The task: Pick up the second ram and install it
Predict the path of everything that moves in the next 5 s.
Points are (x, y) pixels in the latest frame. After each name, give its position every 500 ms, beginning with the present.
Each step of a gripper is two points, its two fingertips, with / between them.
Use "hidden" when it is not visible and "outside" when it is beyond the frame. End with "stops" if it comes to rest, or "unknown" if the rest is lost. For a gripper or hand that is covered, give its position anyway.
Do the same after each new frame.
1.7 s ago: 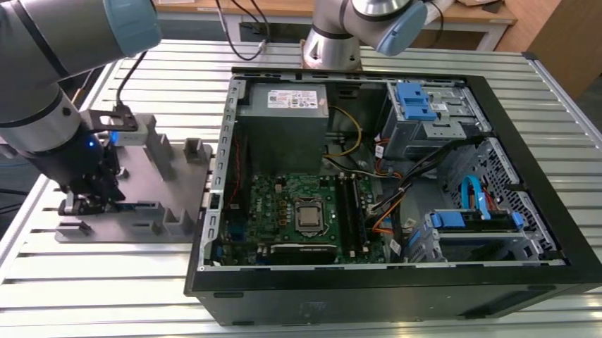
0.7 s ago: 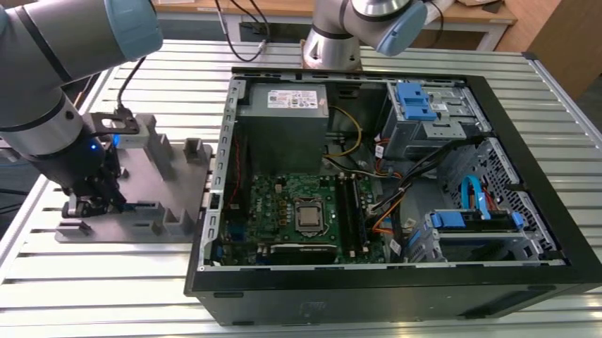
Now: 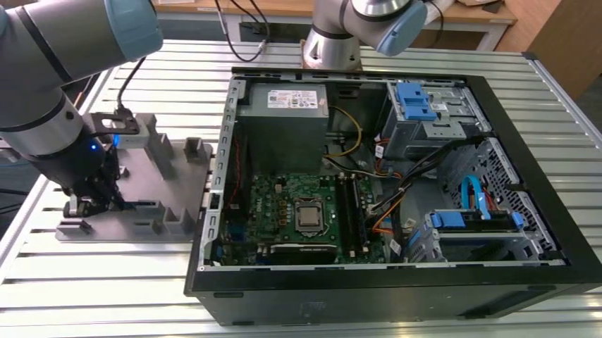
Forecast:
RAM stick: (116, 207) (116, 207) (115, 206) (113, 204) (111, 202) (110, 200) (108, 199) (105, 196) (103, 193) (100, 190) (98, 188)
gripper: (117, 206)/(117, 208) (118, 206)/(117, 208) (118, 207)/(117, 209) (118, 207)/(117, 209) (117, 206)/(116, 208) (114, 202)/(113, 204) (112, 199)/(111, 201) (110, 197)/(109, 199) (108, 194)/(107, 196) (105, 191)/(105, 194) (103, 189)/(102, 191)

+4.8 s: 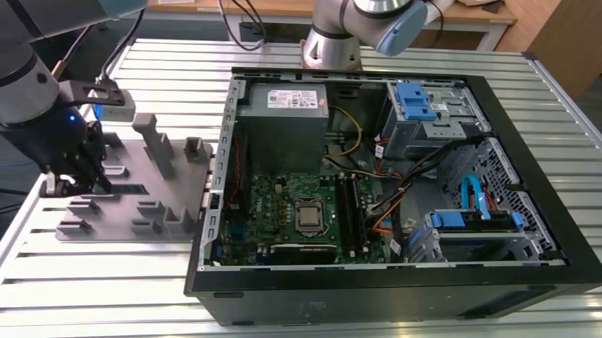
RAM stick: (99, 189) (96, 186) (93, 184) (90, 180) (88, 177) (86, 173) (83, 170) (81, 166) (78, 163) (75, 159) (72, 156)
gripper: (104, 190)/(103, 192) (102, 187)/(101, 189) (100, 185)/(99, 187) (98, 182)/(97, 184) (94, 178)/(93, 180) (92, 174)/(91, 177) (89, 171)/(88, 173) (86, 167)/(85, 169) (83, 164)/(82, 166) (80, 160)/(79, 163) (77, 157)/(76, 159)

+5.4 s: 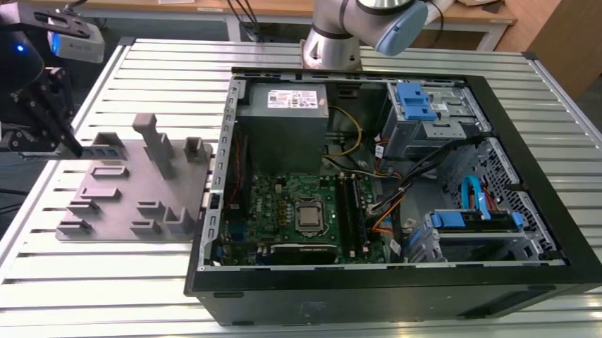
RAM stick: (71, 153) (67, 148) (64, 144) (60, 140) (57, 136) (53, 131) (48, 126) (45, 121) (49, 120) (52, 119) (56, 118)
gripper: (75, 154)/(74, 156) (71, 150)/(70, 152) (68, 146)/(67, 148) (65, 142)/(64, 144) (62, 137)/(60, 140) (58, 133)/(56, 135) (54, 128)/(52, 130) (49, 121)/(47, 124) (47, 119)/(45, 121) (47, 119)/(46, 121) (62, 119)/(60, 121)

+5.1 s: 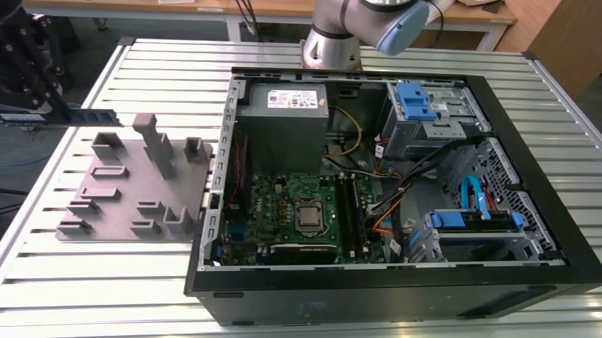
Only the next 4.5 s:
RAM stick: (56, 117) (74, 117) (92, 118) (108, 118) (125, 118) (141, 118) (157, 118) (172, 118) (186, 118) (199, 118)
gripper: (66, 119)/(64, 122) (85, 119)/(84, 122) (102, 120)/(101, 122) (118, 120)/(117, 122) (134, 120)/(133, 123) (149, 120)/(148, 123) (164, 121)/(163, 123) (178, 121)/(177, 123) (192, 121)/(191, 124) (206, 121)/(206, 124)

